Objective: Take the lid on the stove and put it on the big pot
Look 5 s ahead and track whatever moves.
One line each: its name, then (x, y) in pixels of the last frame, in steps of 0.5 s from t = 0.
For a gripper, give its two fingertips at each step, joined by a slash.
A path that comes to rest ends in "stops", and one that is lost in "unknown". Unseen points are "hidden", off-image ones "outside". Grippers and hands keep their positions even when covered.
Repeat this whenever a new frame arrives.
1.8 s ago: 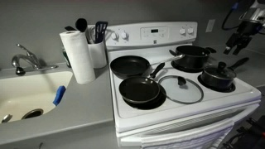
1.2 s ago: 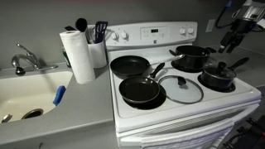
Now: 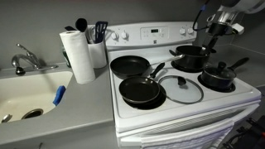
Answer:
gripper: (206, 54)/(202, 54) (201, 53)/(192, 54) (191, 54)/(181, 55) (192, 56)/(179, 58) (185, 61)/(170, 63) (182, 70)/(166, 72) (194, 77)/(177, 80) (196, 80)/(179, 82) (190, 74)/(175, 76) (184, 73)/(171, 74) (187, 75)/(173, 77)

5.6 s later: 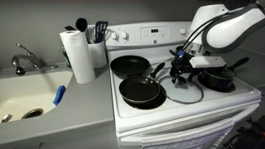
large glass lid with black knob: (181, 89) (181, 89) (181, 89) (181, 89) (180, 88) (180, 88) (183, 87) (186, 81) (187, 72) (190, 62) (196, 53)
gripper: (188, 81)/(173, 82) (188, 83)/(174, 84) (187, 82)/(174, 84) (187, 82)/(174, 84) (181, 81)/(174, 82) (180, 81)/(174, 82) (183, 80)/(178, 81) (185, 73)/(180, 75) (187, 65)/(182, 67) (188, 54)/(182, 56) (196, 45)/(190, 47)

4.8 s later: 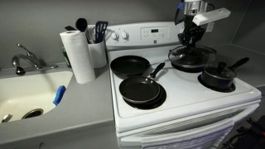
large glass lid with black knob: (192, 56) (202, 48) (205, 49) (205, 52) (205, 51) (201, 48) (198, 47) (196, 47) (194, 48) stops
gripper: (191, 48)/(186, 50) (203, 41)/(197, 43) (204, 41)/(198, 42) (206, 48)/(200, 48) (206, 46)/(201, 47) (203, 43)/(198, 43) (199, 42)/(195, 42) (196, 41)/(192, 41) (194, 43)/(189, 43) stops

